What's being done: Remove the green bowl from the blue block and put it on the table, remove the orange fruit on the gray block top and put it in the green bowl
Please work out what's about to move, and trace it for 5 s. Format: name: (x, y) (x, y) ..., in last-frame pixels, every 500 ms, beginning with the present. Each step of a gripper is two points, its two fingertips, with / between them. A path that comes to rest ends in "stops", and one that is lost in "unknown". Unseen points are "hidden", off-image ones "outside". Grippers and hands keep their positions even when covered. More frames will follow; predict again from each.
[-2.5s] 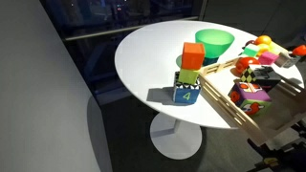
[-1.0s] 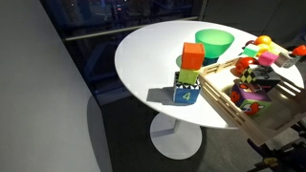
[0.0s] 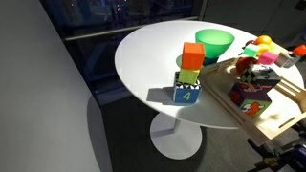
green bowl: (215, 43) (215, 43) (215, 43) (215, 43) (215, 43) (215, 43) (215, 42) (215, 41) (222, 35) (229, 32) (231, 37)
gripper: outside/(301, 10) (289, 10)/(268, 17) (264, 17)/(245, 24) (245, 25)/(227, 31) (236, 33)/(218, 38) (236, 35)/(218, 40) (232, 40)/(224, 42) (229, 36)/(228, 36) (236, 30)/(236, 30) (244, 28)/(244, 28) (249, 30)/(248, 30)

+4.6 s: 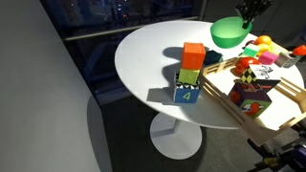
green bowl: (231, 32) (231, 38) (232, 44) (232, 48) stops
gripper: (246, 28)/(245, 28) (249, 32)/(248, 32) (249, 39)/(247, 40) (256, 37)/(241, 40) (260, 29)/(239, 33) (258, 23)/(237, 28) (260, 17)/(243, 25) (267, 14)/(253, 23) (268, 16)/(254, 24) (281, 16)/(265, 23) (300, 20)/(282, 26)

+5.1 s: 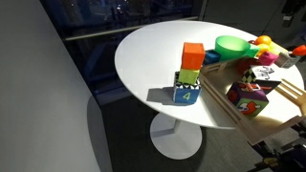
orange-red toy fruit: (300, 51) (300, 51) (300, 51) (300, 51) (300, 51) (300, 51) (301, 51) (303, 52) (297, 47) (289, 40) (277, 33)
gripper: (304, 21)/(287, 27) outside/(293, 35) outside/(297, 41) outside/(297, 42) outside/(294, 43) outside/(293, 48) outside/(294, 52) outside/(298, 54) outside/(297, 52) (296, 41)/(287, 44) (281, 31)/(272, 34)

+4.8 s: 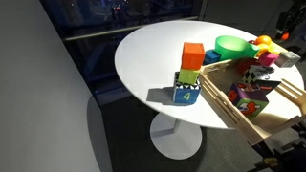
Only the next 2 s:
orange-red toy fruit: (284, 36) (268, 29) (248, 36) (224, 50) (222, 50)
gripper: (287, 35)/(278, 39) (272, 28)/(263, 30) (260, 31)/(249, 33) (270, 31)/(250, 35) (296, 28)/(275, 33)

